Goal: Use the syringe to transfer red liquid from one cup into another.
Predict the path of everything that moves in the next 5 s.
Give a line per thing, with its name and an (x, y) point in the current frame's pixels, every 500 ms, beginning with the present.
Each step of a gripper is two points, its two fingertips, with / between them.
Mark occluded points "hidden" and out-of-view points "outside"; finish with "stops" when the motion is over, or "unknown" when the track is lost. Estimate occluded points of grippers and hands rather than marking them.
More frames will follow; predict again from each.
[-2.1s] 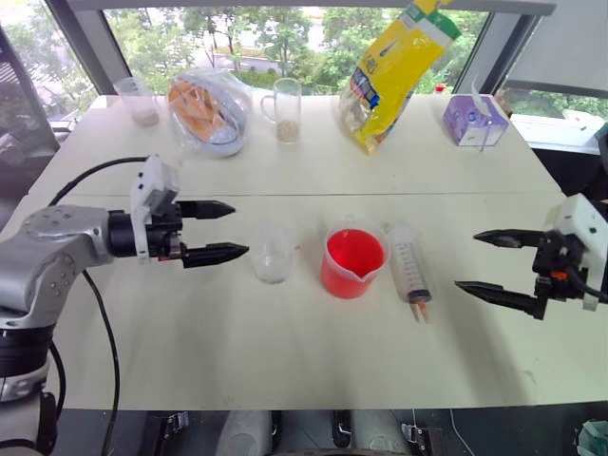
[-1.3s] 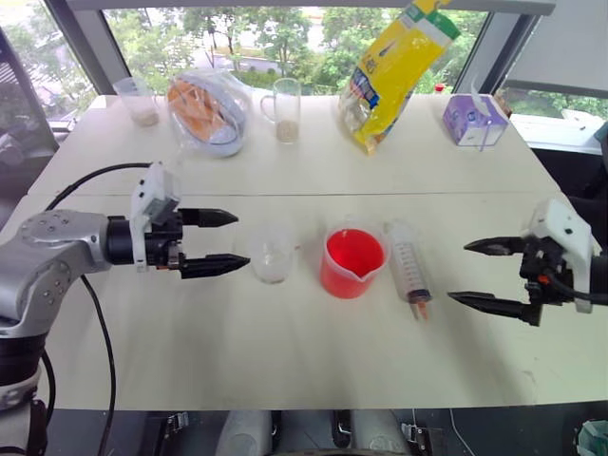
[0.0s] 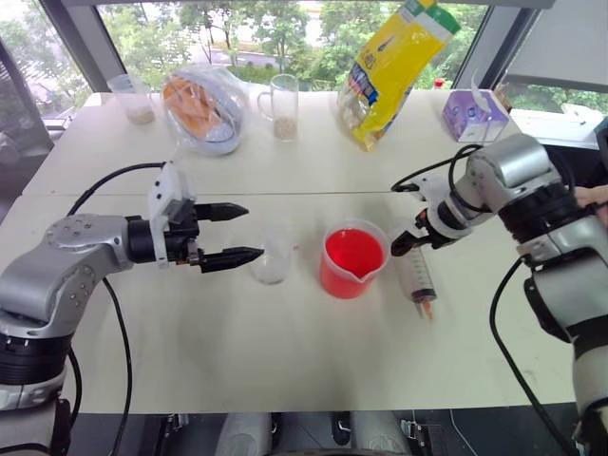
large clear plastic syringe: (412, 263) (424, 263) (408, 234) (387, 195) (365, 191) (362, 198) (359, 206) (359, 207) (363, 203) stops
left gripper: (265, 251)/(250, 211) (263, 249)/(248, 208) (278, 222)/(266, 180) (297, 191)/(291, 148) (323, 170)/(321, 127) (344, 170)/(342, 142) (365, 169)/(362, 157) (372, 169)/(369, 160) (377, 164)/(374, 155) (382, 158)/(379, 150) (382, 154)/(379, 144)
right gripper: (391, 253)/(399, 243) (400, 256)/(410, 245) (383, 226)/(399, 215) (363, 188)/(385, 176) (340, 185)/(366, 172) (337, 192)/(363, 180) (334, 200)/(360, 187) (334, 202)/(360, 188) (338, 198)/(364, 185) (340, 197)/(366, 185) (338, 202)/(364, 190)

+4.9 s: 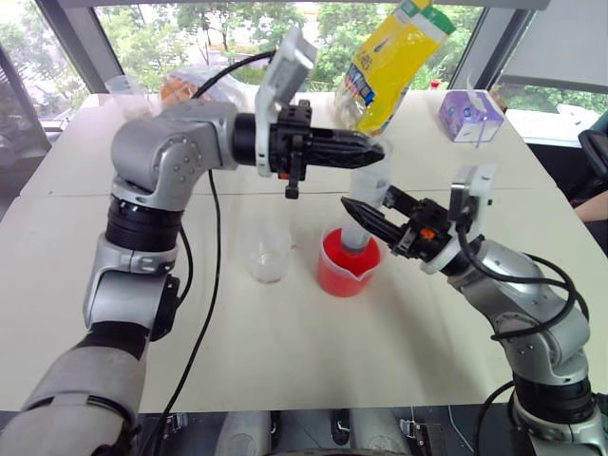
large clear plastic syringe: (367, 199) (353, 208) (359, 186) (323, 154) (267, 177) (259, 195) (259, 198) (253, 199) (250, 204) (251, 201) (259, 168)
left gripper: (385, 155)/(382, 147) (372, 150)/(369, 130) (329, 164)/(322, 122) (280, 118)/(272, 76) (264, 107)/(254, 61) (269, 151)/(260, 114) (266, 149)/(263, 137) (257, 150)/(255, 143) (252, 157)/(250, 149) (251, 163)/(243, 142) (237, 168)/(220, 133)
right gripper: (340, 198)/(367, 186) (328, 219)/(352, 206) (333, 194)/(360, 179) (295, 167)/(323, 149) (243, 188)/(264, 170) (237, 205)/(256, 185) (237, 211)/(256, 189) (229, 207)/(249, 186) (224, 206)/(244, 184) (225, 201)/(245, 180) (232, 160)/(254, 143)

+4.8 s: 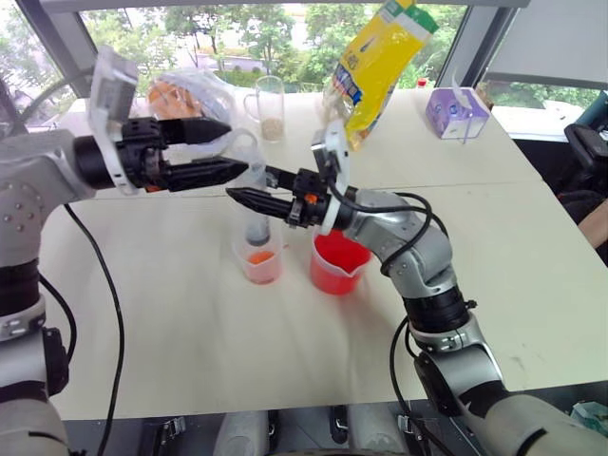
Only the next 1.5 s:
large clear plastic syringe: (253, 194) (268, 128) (369, 203) (447, 264)
left gripper: (249, 166)/(232, 128) (219, 171)/(202, 141) (241, 199)/(227, 164) (262, 235)/(253, 193)
right gripper: (225, 190)/(246, 171) (241, 115)/(267, 101) (342, 187)/(358, 177) (419, 245)/(427, 239)

